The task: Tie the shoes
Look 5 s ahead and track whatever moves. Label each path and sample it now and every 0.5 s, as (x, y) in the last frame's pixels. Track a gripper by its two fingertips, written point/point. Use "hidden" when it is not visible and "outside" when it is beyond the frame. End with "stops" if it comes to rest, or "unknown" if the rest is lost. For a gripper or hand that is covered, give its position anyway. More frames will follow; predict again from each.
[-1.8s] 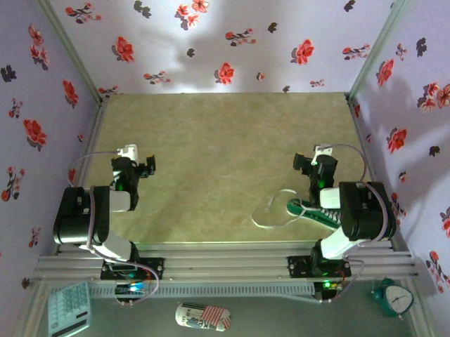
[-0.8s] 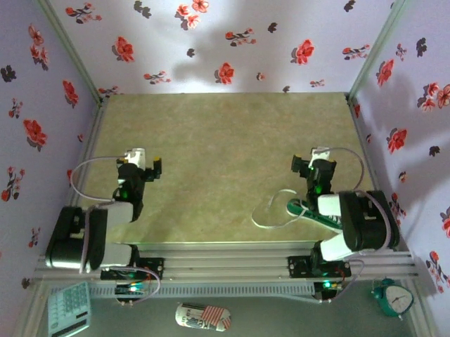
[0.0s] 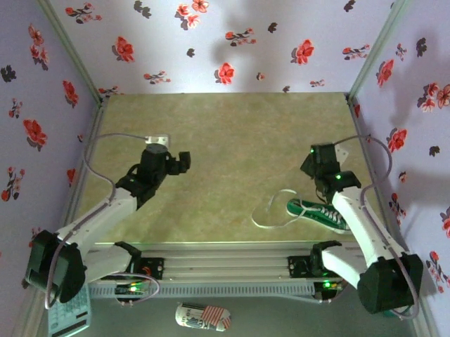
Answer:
green sneaker: (319, 216) (319, 216) (319, 216) (319, 216) (319, 216) (319, 216) (319, 216) (319, 216) (319, 216) (319, 216) (306, 202)
white shoelace: (283, 212) (283, 212) (283, 212) (283, 212) (283, 212) (283, 212) (283, 212) (283, 212) (283, 212) (283, 212) (275, 199)
robot's left gripper: (157, 153)/(183, 152) (185, 159)/(209, 163) (196, 164)/(219, 170) (215, 172)/(235, 180) (254, 186)/(266, 194) (262, 191)/(272, 198) (268, 194)/(278, 201) (269, 193)/(282, 203) (267, 193)/(279, 202) (269, 194)/(275, 198) (265, 172)/(265, 172)
robot's right gripper: (312, 163)/(331, 175) (291, 195)/(305, 199) (287, 200)/(297, 203) (292, 204)/(293, 205) (292, 206)/(292, 206) (292, 206)/(292, 207) (292, 206)/(292, 206) (292, 206)/(292, 207) (292, 206)/(292, 207) (292, 206)/(292, 207) (296, 195)/(296, 196)

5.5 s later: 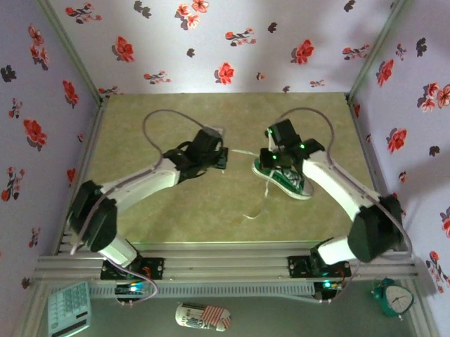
green sneaker: (283, 178) (242, 150) (227, 163) (227, 176) (227, 178) (227, 178) (227, 178) (229, 178) stops
white shoelace: (263, 178) (232, 161) (221, 172) (222, 182) (223, 181) (223, 179) (223, 179) (227, 176) (231, 171) (233, 166) (230, 167)
robot's left gripper: (224, 153)/(224, 153) (182, 155)/(183, 155) (166, 178)/(167, 178) (173, 186)/(174, 186) (184, 165)/(185, 165) (180, 154)/(180, 154) (176, 154)/(176, 154) (168, 154)/(169, 154) (161, 153)/(162, 153) (166, 148)/(166, 148) (190, 137)/(190, 137)
robot's right gripper: (264, 162)/(264, 162) (218, 140)/(218, 140) (214, 181)/(215, 181) (219, 197)/(227, 189) (259, 183)/(271, 180) (257, 186)/(267, 183) (259, 184)/(260, 184) (286, 162)/(286, 162) (299, 156)/(299, 157) (288, 148)/(289, 148) (230, 154)/(231, 153)

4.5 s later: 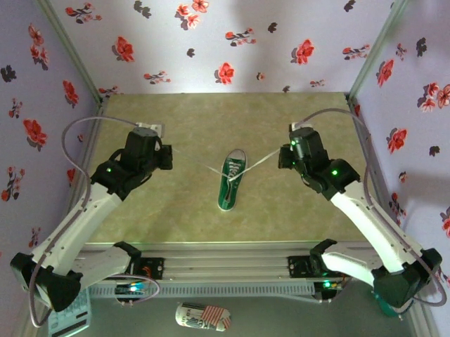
white shoelace: (233, 166) (230, 167) (227, 168) (224, 170) (223, 171) (222, 173) (221, 175) (220, 177) (222, 179) (225, 180) (226, 180)
robot's left gripper: (166, 148)/(167, 148) (190, 137)/(191, 137) (202, 134)/(203, 134) (206, 149)/(207, 149) (205, 157)/(205, 157) (200, 170)/(201, 170) (188, 179)/(191, 180) (178, 186)/(189, 186) (195, 180)/(205, 182) (204, 178)/(213, 181) (202, 183)/(211, 187)
robot's right gripper: (288, 148)/(288, 148) (229, 154)/(230, 154) (221, 161)/(221, 161) (231, 154)/(231, 154) (228, 157)/(228, 157) (221, 155)/(222, 155) (218, 157)/(219, 157) (215, 156)/(215, 156) (234, 159)/(235, 159) (243, 163)/(244, 163) (245, 164)/(245, 164)

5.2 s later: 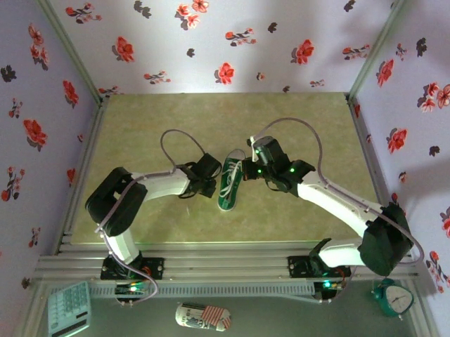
robot's left gripper: (204, 184)/(209, 186) (202, 174)/(203, 174) (199, 171)/(200, 171) (197, 169)/(197, 169) (200, 169)/(201, 169) (200, 169)/(201, 169) (201, 168)/(202, 168) stops
robot's right gripper: (245, 164)/(245, 164) (233, 167)/(234, 167) (216, 154)/(216, 154) (210, 147)/(210, 147) (210, 149)/(211, 149) (215, 149)/(215, 149) (216, 149)/(217, 149) (221, 159)/(221, 159) (225, 162)/(226, 162) stops

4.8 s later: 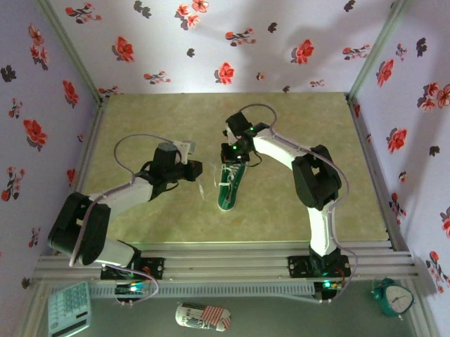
robot's left gripper: (202, 165)/(202, 165) (202, 165)/(202, 165) (202, 168)/(203, 168) (202, 170)/(203, 170) (193, 169)/(206, 169) (205, 176)/(213, 177) (219, 188)/(226, 190) (223, 182)/(231, 182) (224, 182)/(230, 182) (227, 181)/(227, 181) (224, 181)/(225, 181)
robot's right gripper: (224, 162)/(224, 162) (224, 167)/(225, 167) (226, 171)/(227, 171) (226, 171)/(226, 171) (227, 172)/(228, 172) (228, 175)/(228, 175) (227, 174)/(227, 174) (226, 174)/(226, 174) (225, 174)/(226, 174) (225, 174)/(226, 174) (224, 169)/(229, 170)

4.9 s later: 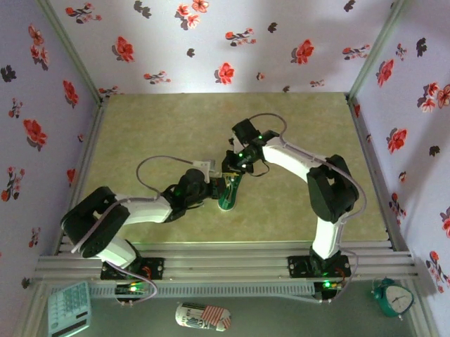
robot's left gripper: (226, 180)/(226, 180) (218, 182)/(218, 182) (208, 178)/(209, 178) (210, 164)/(211, 164) (210, 165)/(210, 165) (210, 165)/(210, 165) (210, 165)/(210, 165) (210, 165)/(210, 165) (202, 163)/(210, 162) (182, 179)/(192, 180) (189, 187)/(200, 190)
robot's right gripper: (224, 172)/(228, 173) (226, 162)/(234, 164) (233, 158)/(244, 159) (233, 161)/(246, 156) (226, 166)/(235, 154) (215, 169)/(220, 159) (209, 170)/(212, 162) (208, 166)/(209, 162) (209, 162)/(209, 162) (216, 156)/(216, 156) (218, 155)/(218, 155)

